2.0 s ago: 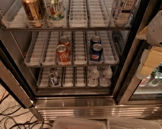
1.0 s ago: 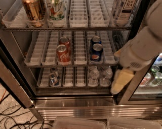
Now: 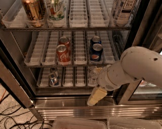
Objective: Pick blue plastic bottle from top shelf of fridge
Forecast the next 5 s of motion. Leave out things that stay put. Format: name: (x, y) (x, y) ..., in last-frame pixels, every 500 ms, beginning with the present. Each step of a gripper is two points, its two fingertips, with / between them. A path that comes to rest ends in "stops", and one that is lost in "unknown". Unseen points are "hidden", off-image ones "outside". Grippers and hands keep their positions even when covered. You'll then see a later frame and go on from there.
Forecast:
robot gripper with yellow fingers: (89, 104)/(96, 70) (87, 102)/(95, 69) (81, 98)/(95, 68) (79, 91)/(100, 68) (86, 80)/(112, 68) (86, 77)/(114, 67) (88, 77)/(117, 67) (75, 88)/(105, 74) (54, 97)/(86, 76) (45, 94)/(80, 74) (42, 85)/(81, 70)

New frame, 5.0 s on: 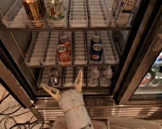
robot gripper with yellow fingers: (42, 85)/(81, 70) (56, 74)/(99, 63) (71, 62)/(117, 55) (72, 56)/(118, 45) (70, 51)/(116, 35) (71, 46)/(117, 32) (73, 43)/(120, 30) (79, 41)/(126, 31) (85, 37)/(134, 29) (89, 32)/(139, 25) (93, 27)/(143, 20)

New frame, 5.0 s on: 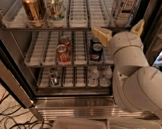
robot gripper with yellow fingers: (93, 27)/(143, 20) (97, 26)/(138, 19) (106, 22)/(128, 19) (103, 23)/(131, 18) (99, 25)/(136, 19) (101, 22)/(137, 17) (103, 19)/(138, 15) (105, 16)/(137, 12) (107, 13)/(136, 9) (108, 10)/(135, 7) (107, 9)/(137, 6)

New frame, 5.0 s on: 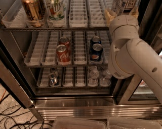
plastic tea bottle with white cap: (124, 9) (123, 8) (123, 8) (123, 8) (123, 8) (125, 5) (127, 5) (130, 5) (134, 6) (141, 10) (142, 13)
robot gripper with yellow fingers: (107, 9)/(137, 6) (111, 7)/(135, 4) (113, 6)/(134, 4) (113, 6)/(134, 4) (113, 6)/(134, 4) (113, 3)/(136, 1) (113, 3)/(137, 1) (115, 7)/(140, 4) (117, 11)/(142, 8) (122, 19)/(147, 14) (123, 23)/(148, 17)

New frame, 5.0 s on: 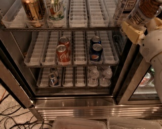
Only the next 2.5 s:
plastic tea bottle with white cap: (142, 13) (132, 24) (119, 35) (110, 41) (110, 44) (111, 46)
robot gripper with yellow fingers: (123, 23)/(148, 17) (114, 34)/(137, 28) (103, 46)/(126, 37) (95, 53)/(118, 42) (96, 57)/(118, 44) (96, 59)/(119, 47)

